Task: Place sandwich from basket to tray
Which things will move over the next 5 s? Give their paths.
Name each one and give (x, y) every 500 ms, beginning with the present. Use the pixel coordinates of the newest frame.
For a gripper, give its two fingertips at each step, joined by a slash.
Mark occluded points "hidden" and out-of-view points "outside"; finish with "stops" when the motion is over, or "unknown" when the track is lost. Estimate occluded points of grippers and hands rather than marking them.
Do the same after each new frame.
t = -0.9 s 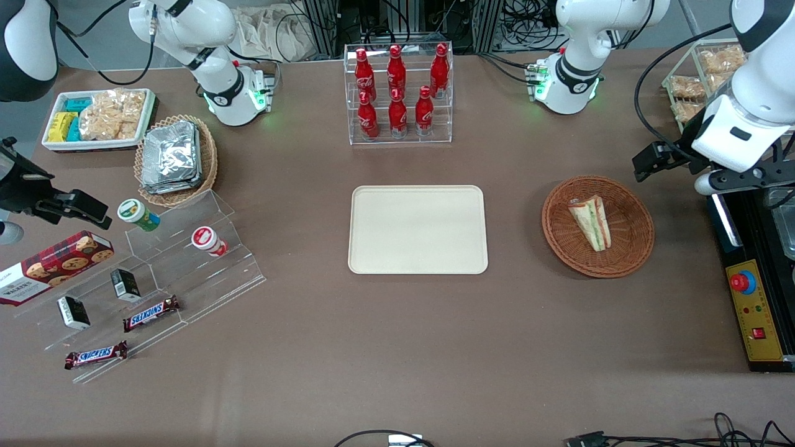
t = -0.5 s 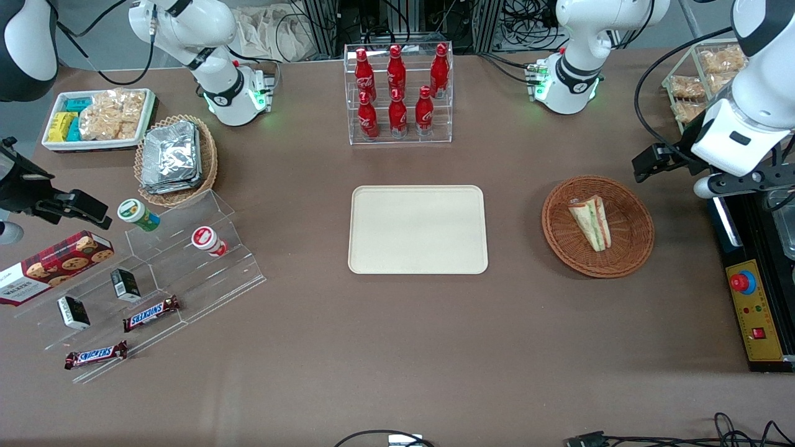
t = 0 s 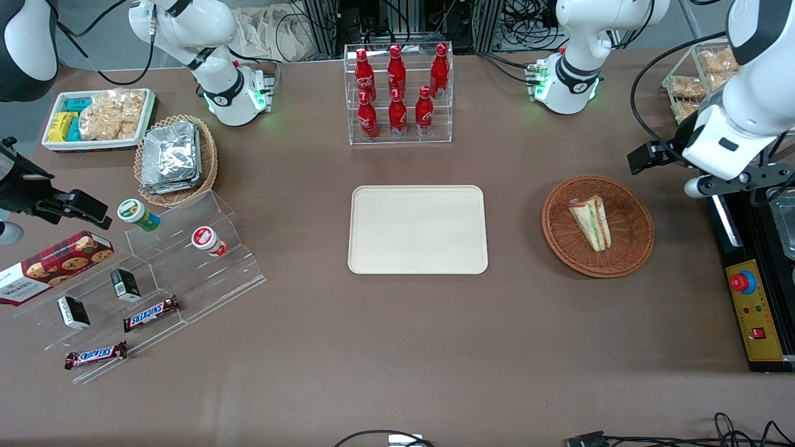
wrapped triangular sandwich: (591, 222) (591, 222) (591, 222) (591, 222) (591, 222) (591, 222) (610, 200) (633, 163) (569, 160) (505, 157) hidden
gripper: (634, 170)/(683, 161) (638, 150)/(681, 136) (617, 187)/(655, 175) (595, 222)/(628, 211) (580, 231)/(610, 220) (584, 230)/(603, 222) (596, 216)/(603, 214) (648, 162)/(657, 160) (635, 151)/(645, 149) (498, 147)/(508, 145) (472, 166)/(481, 165)

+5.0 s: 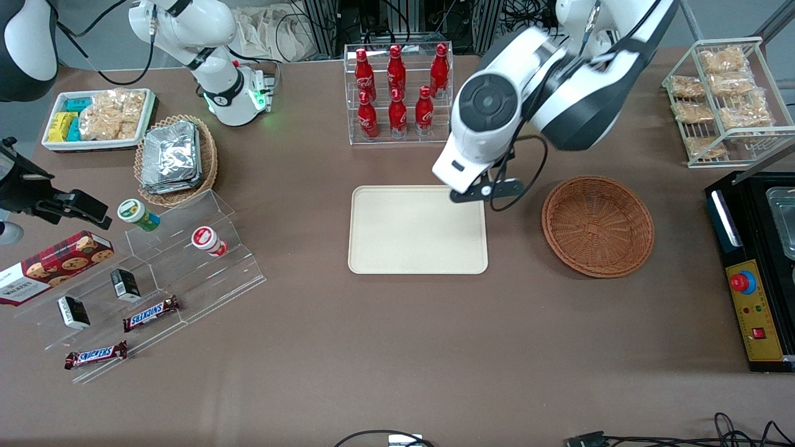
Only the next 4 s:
gripper: (472, 166)/(481, 165) (460, 195)/(467, 194) (460, 214)/(466, 215) (457, 222)/(471, 223) (449, 222)/(481, 224) (450, 225)/(482, 226) (479, 197)/(519, 197) (580, 170)/(627, 164) (644, 164)/(691, 157)

